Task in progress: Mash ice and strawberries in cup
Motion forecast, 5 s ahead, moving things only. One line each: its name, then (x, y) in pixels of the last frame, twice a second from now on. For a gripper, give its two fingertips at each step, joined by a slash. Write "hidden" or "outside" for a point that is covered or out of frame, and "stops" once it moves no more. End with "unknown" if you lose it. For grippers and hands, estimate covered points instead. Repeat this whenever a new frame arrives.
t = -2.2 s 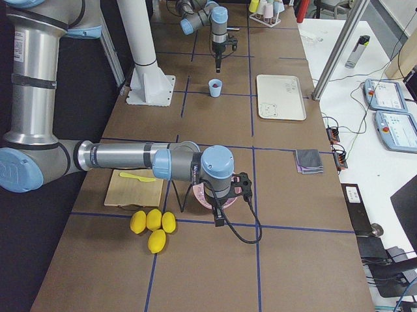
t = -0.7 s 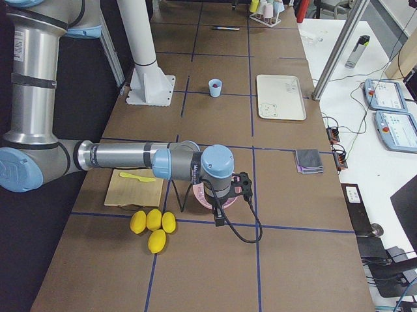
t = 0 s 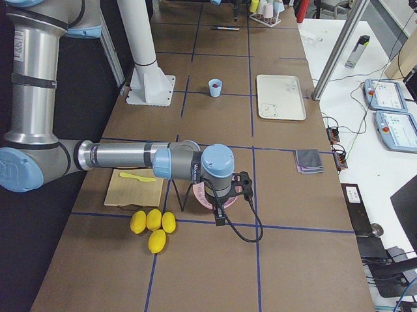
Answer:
metal muddler with black tip: (226, 28) (226, 28) (226, 28) (227, 28) (227, 27) (237, 26) (249, 28) (249, 34) (240, 40) (231, 46) (223, 55)
robot's left gripper: (236, 20)/(235, 25) (234, 24)/(233, 30) (233, 27)/(232, 32) (233, 29)/(232, 32) (234, 30)/(233, 31) (245, 26)/(244, 27) (260, 25)/(257, 26) (260, 32)/(256, 32) (249, 40)/(244, 41) (235, 39)/(230, 40) (228, 47)/(223, 48)

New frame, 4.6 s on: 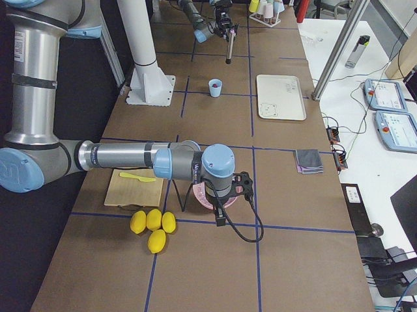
metal muddler with black tip: (230, 47) (222, 56) (218, 63) (217, 68) (215, 73) (218, 66) (223, 57) (228, 47) (229, 35) (231, 22) (230, 19)
robot's left gripper: (234, 39)/(229, 40) (227, 48)/(222, 49) (220, 57)/(216, 58) (219, 64)/(214, 65) (218, 66)/(213, 67) (222, 56)/(217, 57) (228, 45)/(223, 46) (236, 46)/(232, 48) (242, 42)/(240, 44) (241, 23)/(240, 26) (234, 15)/(234, 18)

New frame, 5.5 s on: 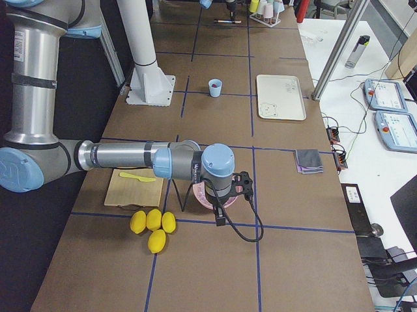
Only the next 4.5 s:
metal muddler with black tip: (227, 21) (228, 24) (228, 27) stops
robot's left gripper: (234, 22)/(234, 24) (235, 24)/(235, 27) (235, 26)/(235, 28) (235, 25)/(235, 31) (235, 21)/(233, 27) (238, 1)/(235, 7) outside outside stops

